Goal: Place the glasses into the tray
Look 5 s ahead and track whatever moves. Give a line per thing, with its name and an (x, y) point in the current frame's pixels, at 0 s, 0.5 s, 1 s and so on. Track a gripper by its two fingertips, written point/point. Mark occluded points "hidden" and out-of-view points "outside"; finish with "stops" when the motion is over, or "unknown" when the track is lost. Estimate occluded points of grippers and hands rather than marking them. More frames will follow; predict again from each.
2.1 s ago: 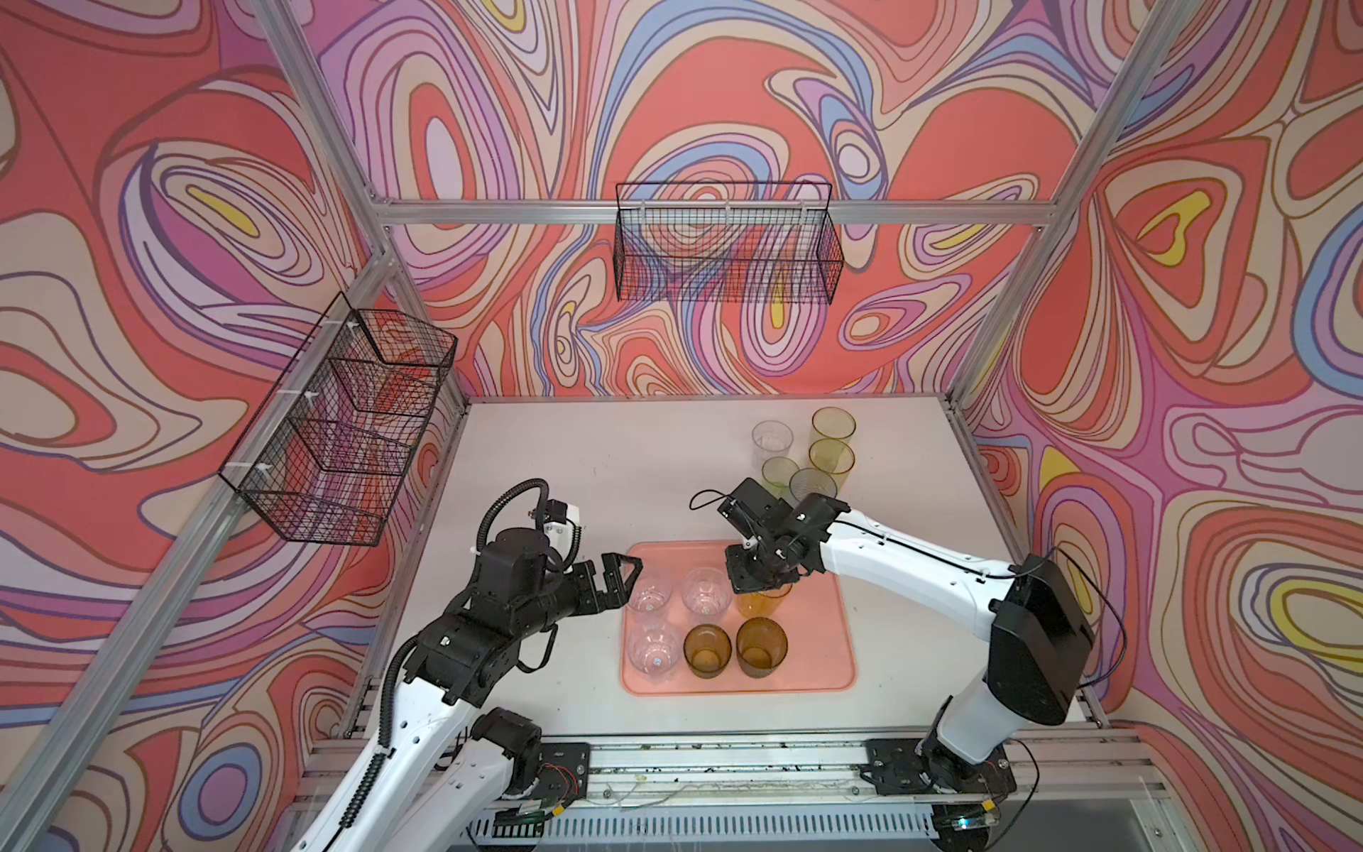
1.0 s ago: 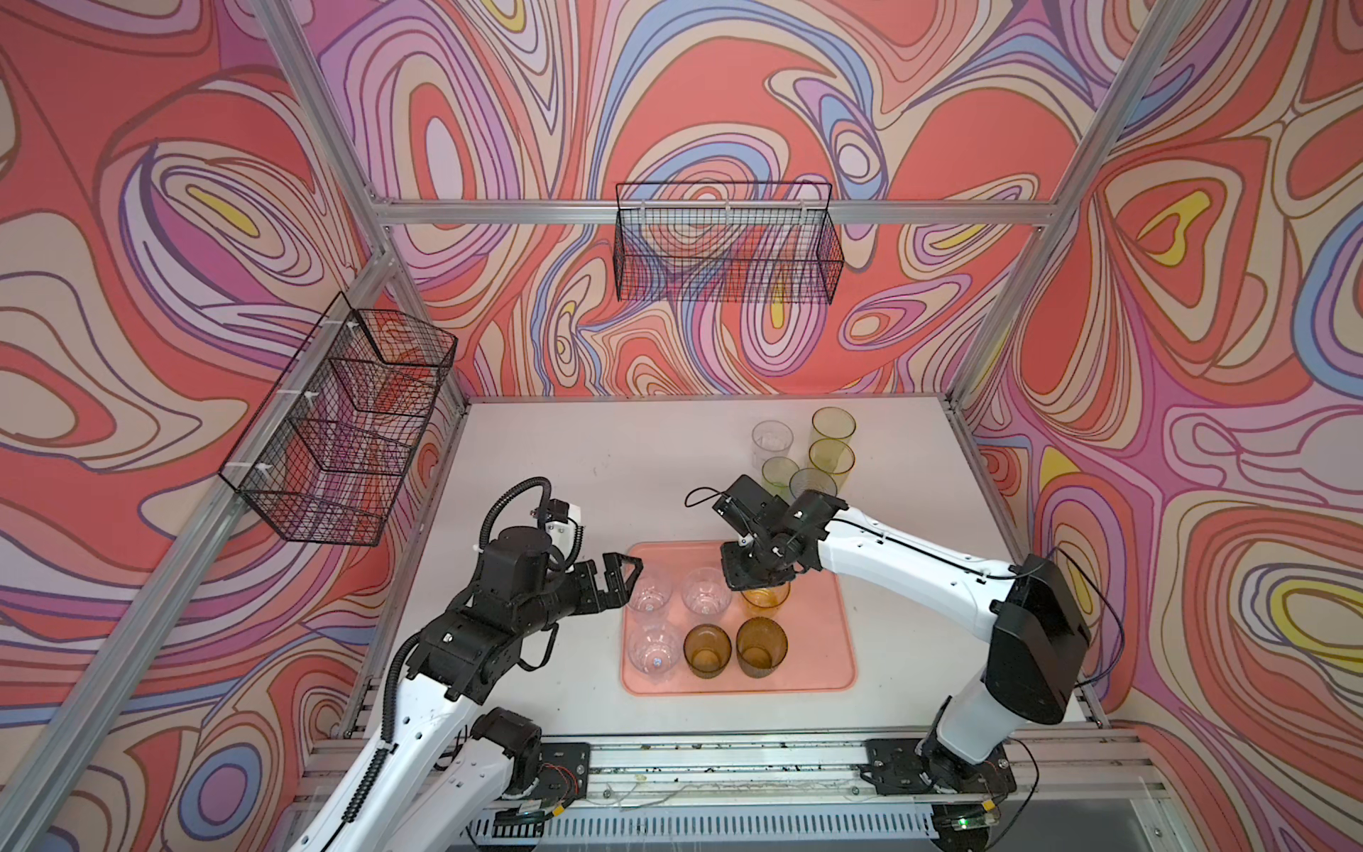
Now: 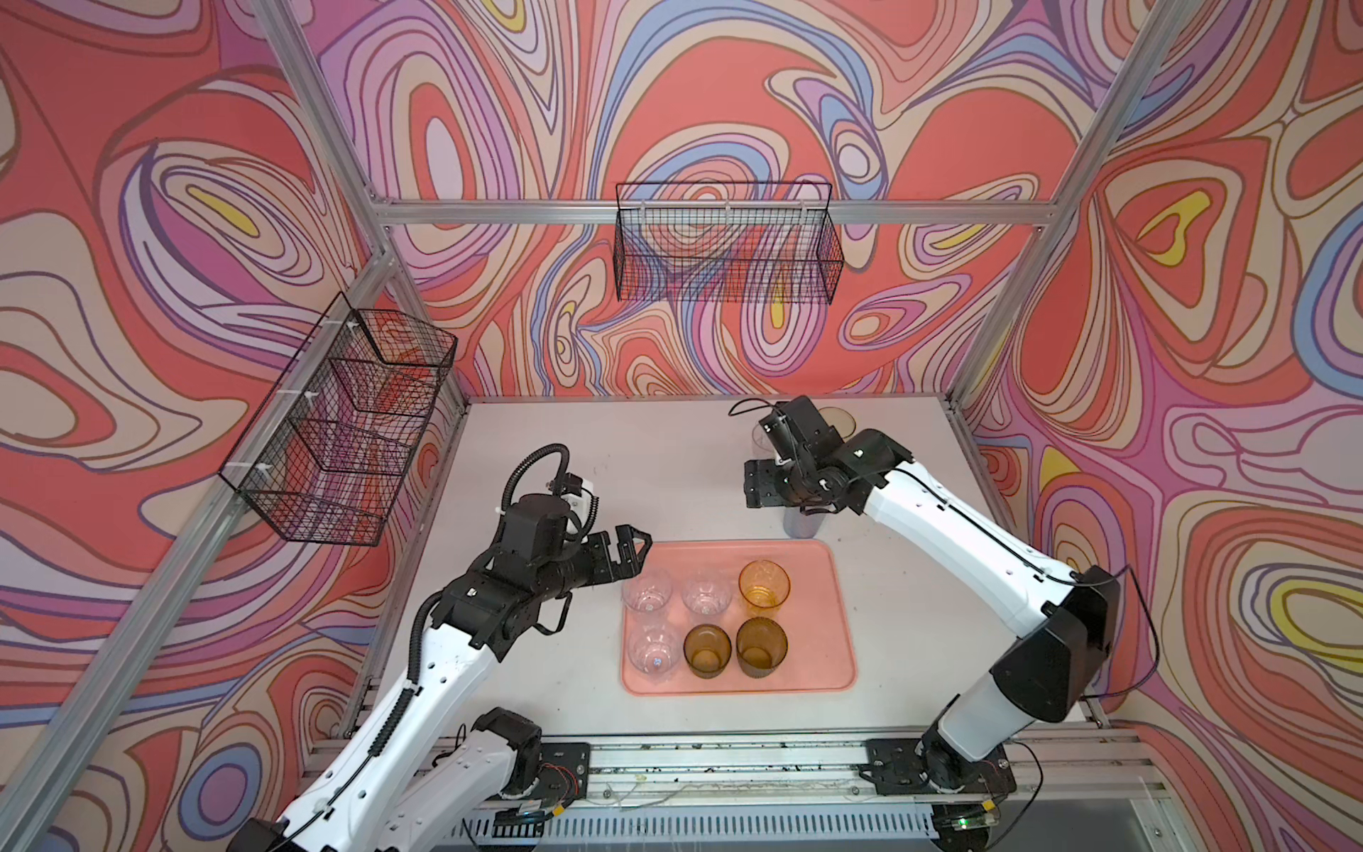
short yellow-green glass: hidden (779, 479) (779, 479) (779, 479) (779, 479) (773, 481) (767, 481) (762, 480) (757, 478) (749, 470) (747, 467)
robot's right gripper: (745, 489)/(790, 487) (722, 466)/(756, 464) (729, 473)/(756, 471) (740, 469)/(765, 467) (745, 471)/(765, 470) (747, 473)/(759, 473) (743, 474)/(749, 474) (740, 477)/(744, 477) (739, 476)/(739, 476) (735, 461)/(735, 461) (725, 459)/(725, 459)

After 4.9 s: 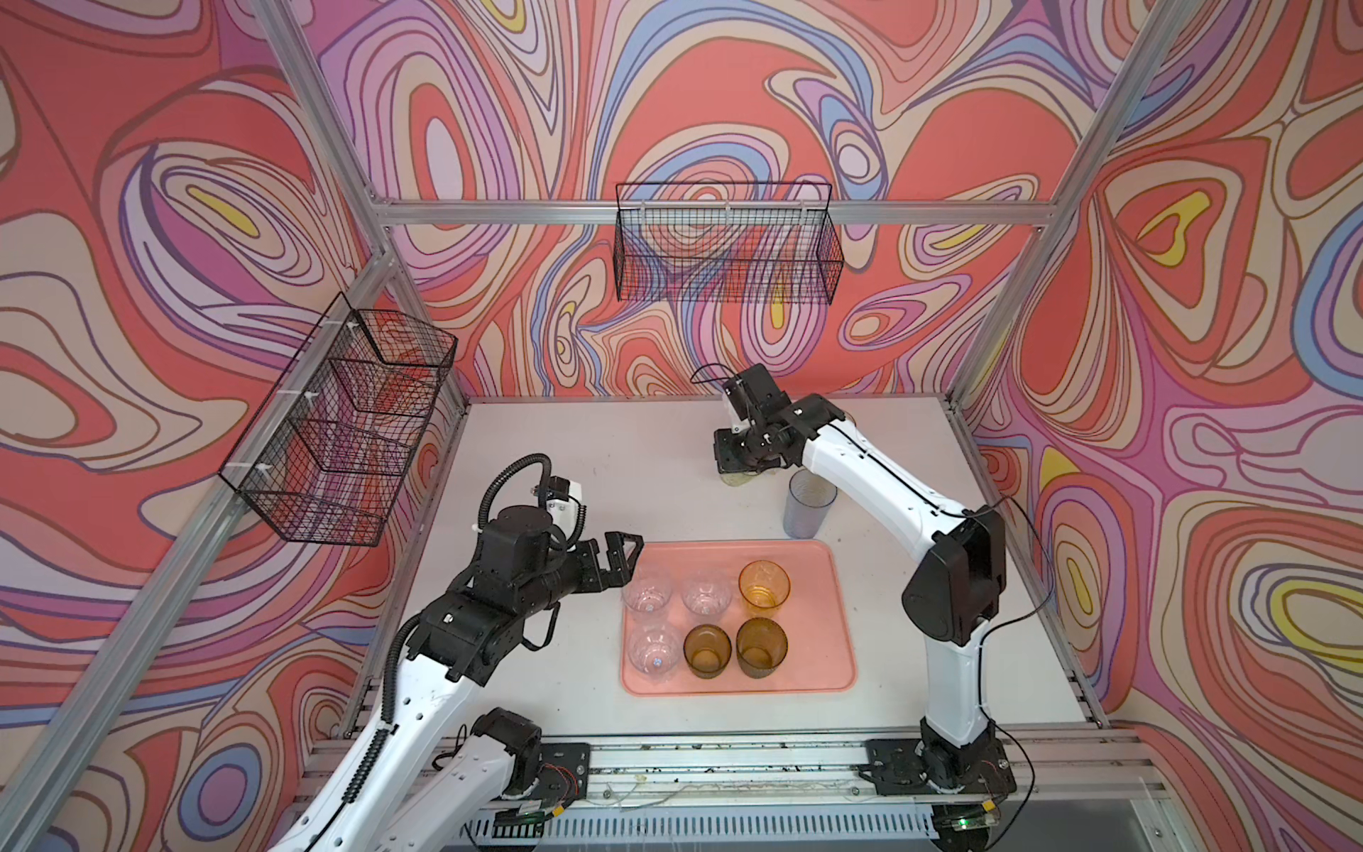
short yellow-green glass: (741, 462) (765, 480) (801, 511) (825, 538) (834, 575) (837, 623) (819, 640) stops
robot's left gripper: (591, 546)/(641, 541) (585, 546)/(636, 542) (592, 556)/(640, 553) (634, 580)/(684, 588) (652, 579)/(703, 591) (647, 573)/(700, 585) (644, 570)/(697, 581) (643, 568)/(697, 579) (642, 567)/(696, 578) (638, 564)/(693, 575) (630, 554)/(686, 564)
robot's right gripper: (725, 459)/(725, 459) (744, 476)/(744, 476) (785, 508)/(785, 508) (809, 529)/(809, 529) (822, 575)/(822, 575) (824, 618)/(824, 618) (803, 636)/(803, 636) (796, 638)/(796, 638) (789, 634)/(800, 634) (784, 616)/(812, 617) (770, 574)/(827, 573)

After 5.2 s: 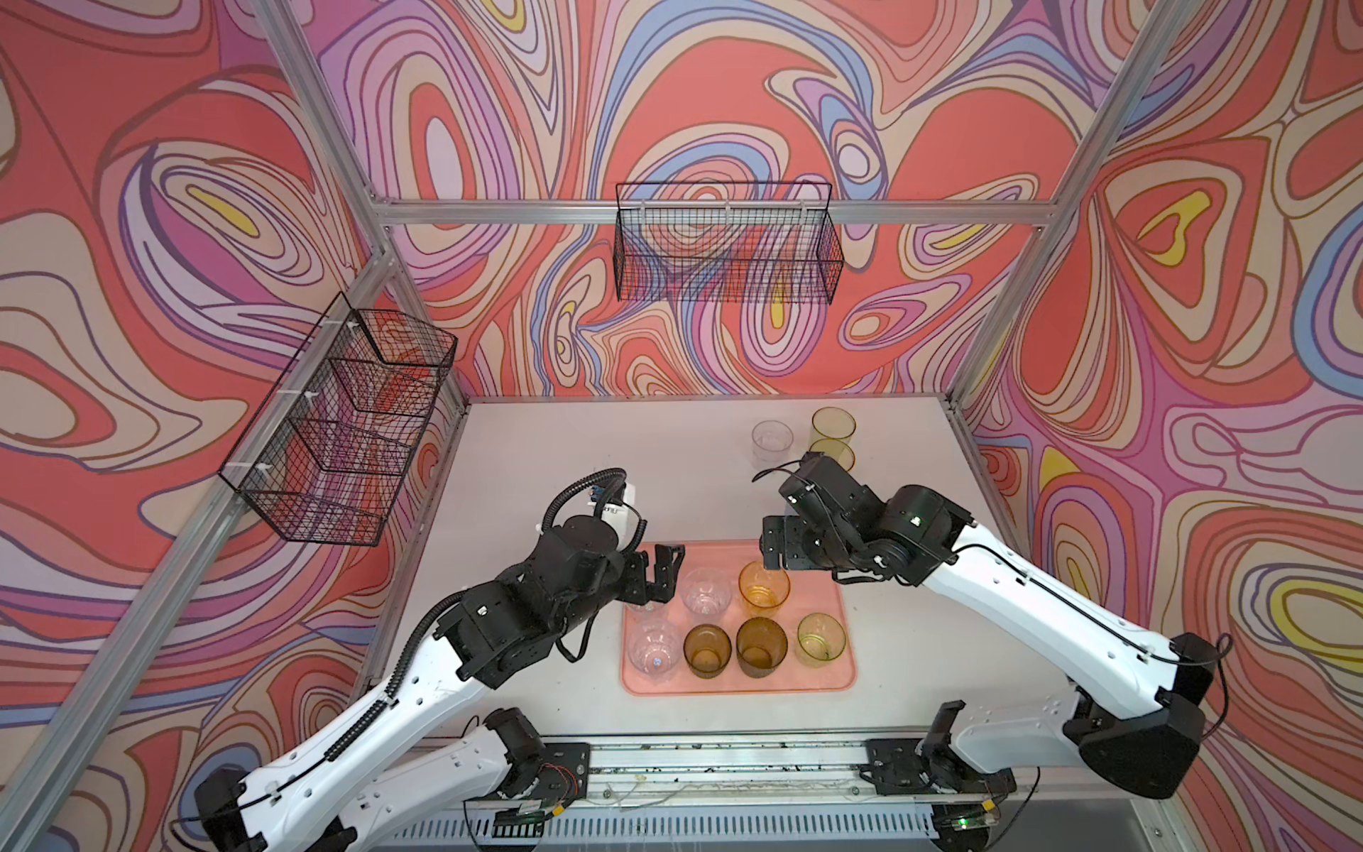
clear pinkish glass: (771, 445) (771, 445) (771, 445) (771, 445) (771, 445) (771, 445) (771, 447) (771, 450) (767, 451) (756, 450) (743, 440)
robot's left gripper: (625, 540)/(683, 550) (612, 497)/(674, 505) (580, 482)/(641, 484) stops
robot's right gripper: (762, 545)/(820, 544) (715, 471)/(772, 466) (719, 439)/(768, 439) (734, 439)/(767, 439) (740, 440)/(762, 438) (744, 443)/(760, 442) (751, 443)/(758, 442) (752, 443)/(753, 443) (751, 443)/(751, 443) (741, 443)/(741, 443) (735, 423)/(735, 423)

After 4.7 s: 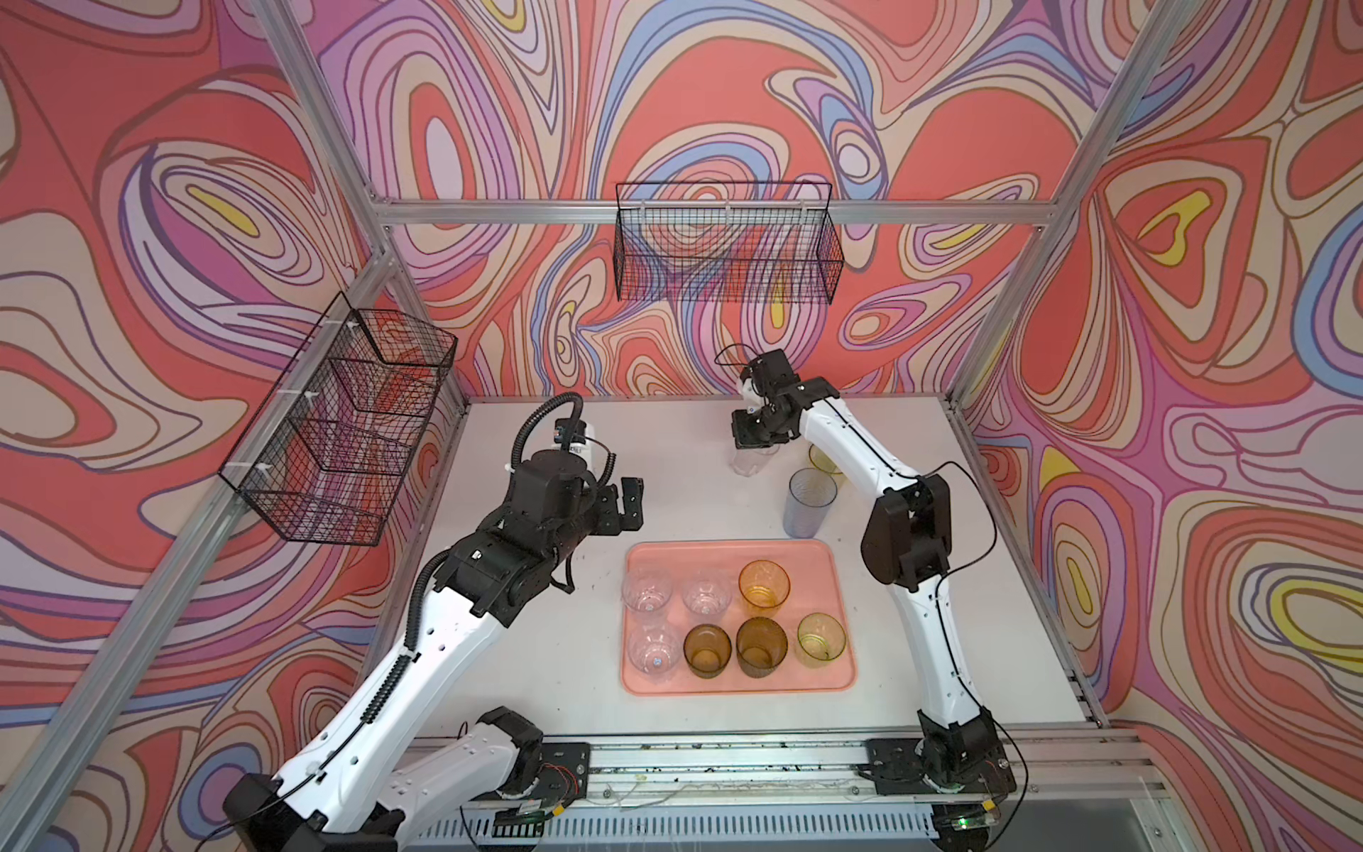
clear pinkish glass: (752, 452) (737, 432) (733, 435) (765, 470) (795, 498) (817, 523) (827, 548) (827, 573) (824, 586) stops
robot's left gripper: (581, 483)/(641, 484) (579, 484)/(640, 483) (587, 492)/(645, 490) (596, 519)/(652, 519) (607, 530)/(659, 527) (637, 541)/(691, 545) (672, 543)/(728, 557) (687, 545)/(744, 560) stops
robot's right gripper: (739, 440)/(739, 440) (728, 417)/(728, 417) (727, 420)/(727, 420) (763, 459)/(763, 459) (799, 476)/(799, 476) (819, 507)/(819, 507) (830, 536)/(830, 536) (819, 559)/(819, 559) (811, 576)/(811, 576) stops

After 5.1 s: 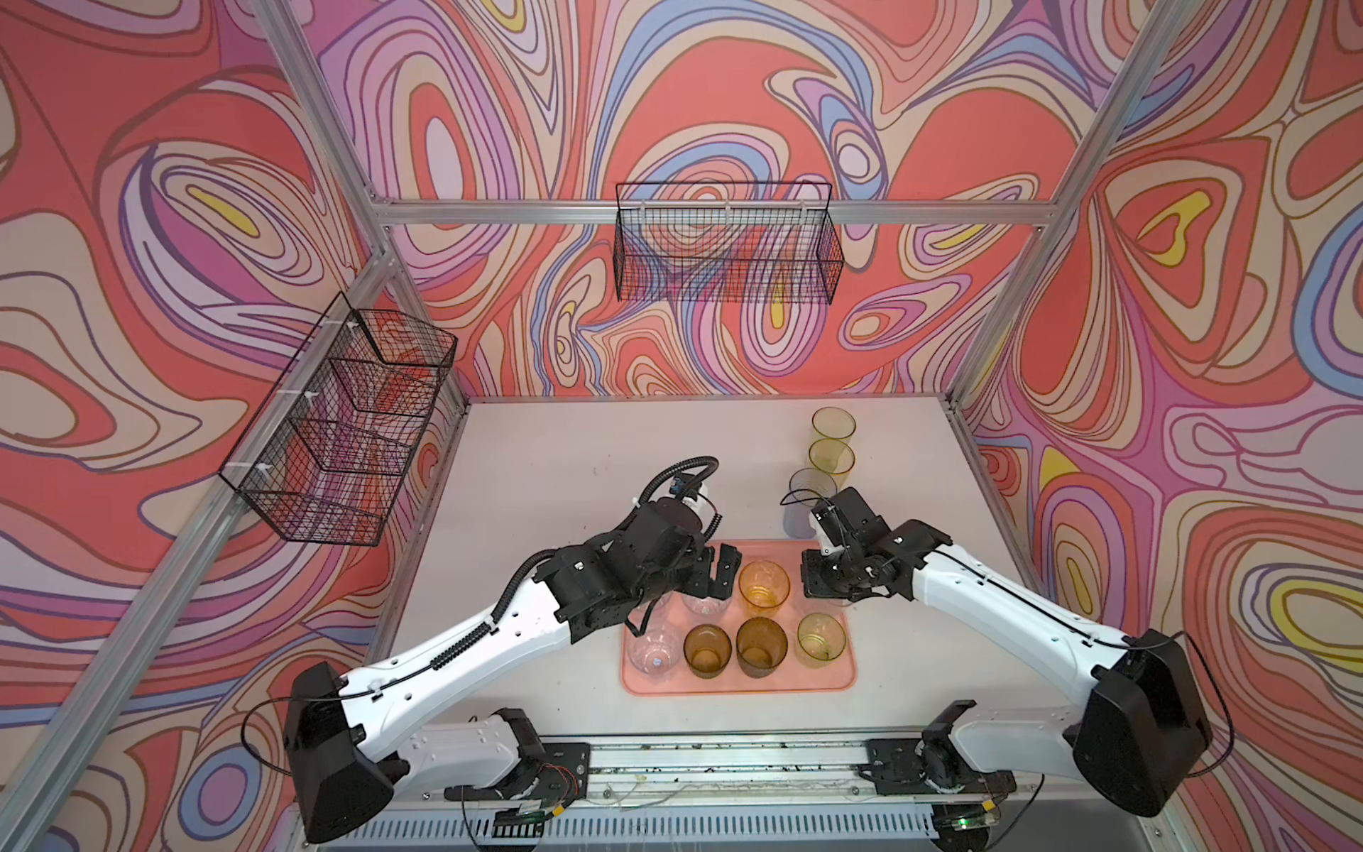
robot's left gripper: (683, 544)/(740, 559) (680, 543)/(738, 558) (676, 541)/(734, 555) (671, 538)/(730, 551) (662, 537)/(721, 551) (654, 544)/(712, 558) (644, 547)/(703, 559) stops
robot's right gripper: (806, 583)/(807, 583) (796, 582)/(814, 584) (789, 564)/(831, 569) (792, 540)/(835, 547) (805, 493)/(852, 500) (824, 482)/(851, 485) (822, 479)/(842, 484) (825, 491)/(840, 494) (827, 495)/(834, 497) (821, 495)/(821, 495) (813, 498)/(813, 498)

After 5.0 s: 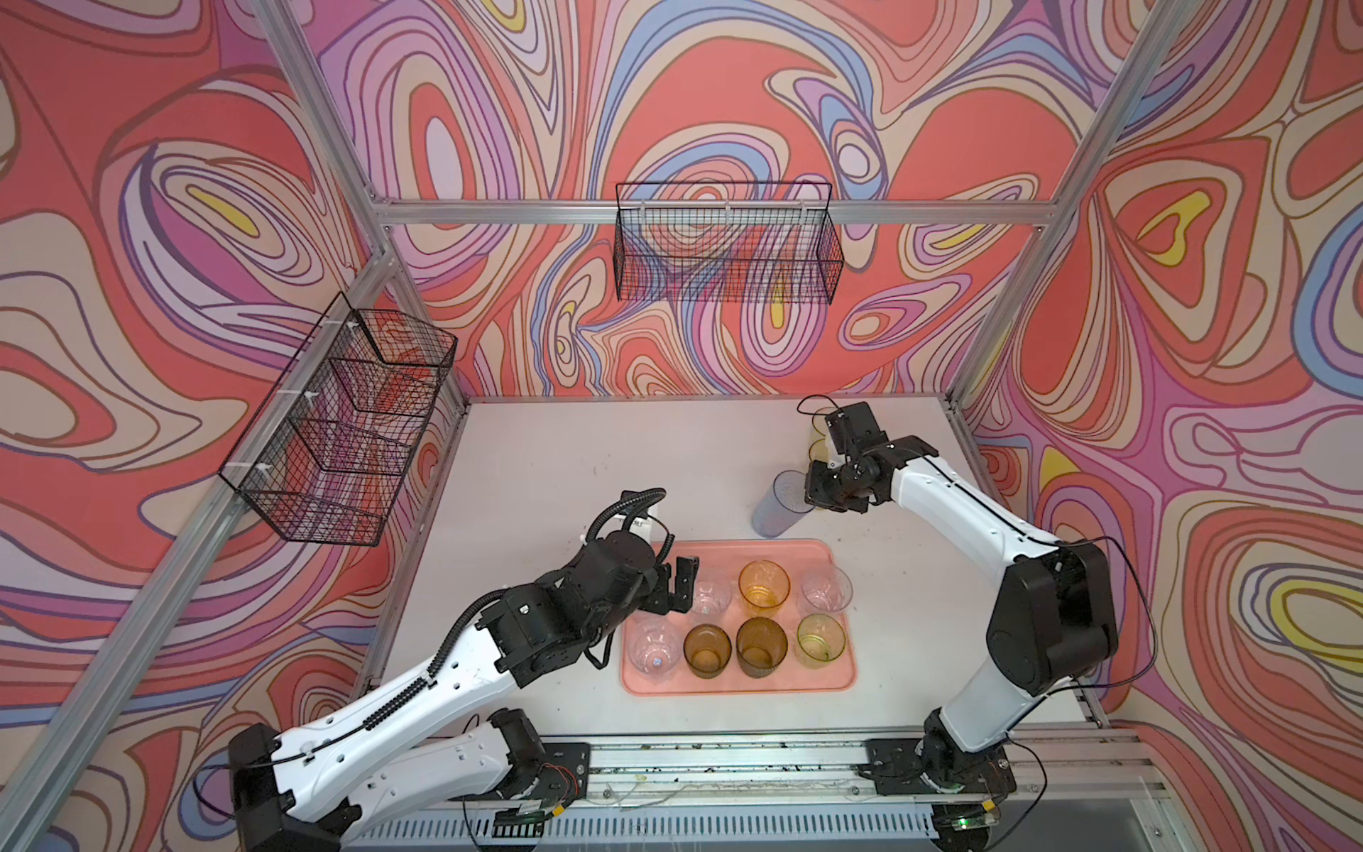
tall blue-grey glass: (784, 505) (768, 500) (756, 497) (728, 508) (708, 517) (689, 526) (673, 534) (664, 539) stops
robot's left gripper: (639, 550)/(697, 562) (636, 548)/(695, 560) (622, 529)/(685, 535) (579, 525)/(644, 520) (545, 524)/(609, 514) (541, 527)/(604, 516) (531, 537)/(595, 524) (522, 551)/(588, 538) stops
robot's right gripper: (813, 498)/(813, 498) (800, 493)/(800, 493) (793, 487)/(793, 487) (756, 504)/(756, 504) (739, 510)/(739, 510) (713, 518)/(713, 518) (699, 520)/(699, 520) (688, 524)/(688, 524) (686, 526)/(686, 526) (661, 525)/(696, 520) (654, 511)/(704, 504)

